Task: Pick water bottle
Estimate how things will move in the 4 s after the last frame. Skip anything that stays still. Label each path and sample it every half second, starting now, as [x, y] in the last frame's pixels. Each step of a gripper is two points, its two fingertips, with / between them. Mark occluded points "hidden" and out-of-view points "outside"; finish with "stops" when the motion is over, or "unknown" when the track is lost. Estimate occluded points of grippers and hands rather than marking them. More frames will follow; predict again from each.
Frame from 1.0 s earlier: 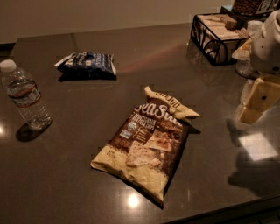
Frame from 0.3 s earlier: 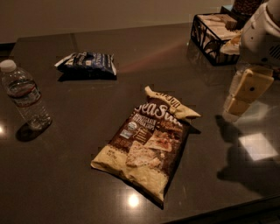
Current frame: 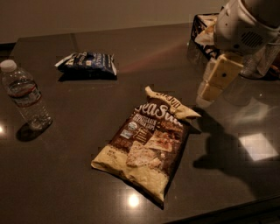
clear plastic water bottle: [25, 97] [25, 97] [25, 97] [25, 97] [25, 97] [24, 97] [22, 99] [26, 86] [33, 68]
robot gripper: [202, 105]/[196, 41] [148, 96]/[145, 33] [99, 97]/[101, 37] [57, 105]/[64, 47] [31, 114]/[40, 59] [13, 117]/[24, 70] [5, 108]/[15, 82] [10, 91]/[20, 67] [17, 70]/[27, 46]

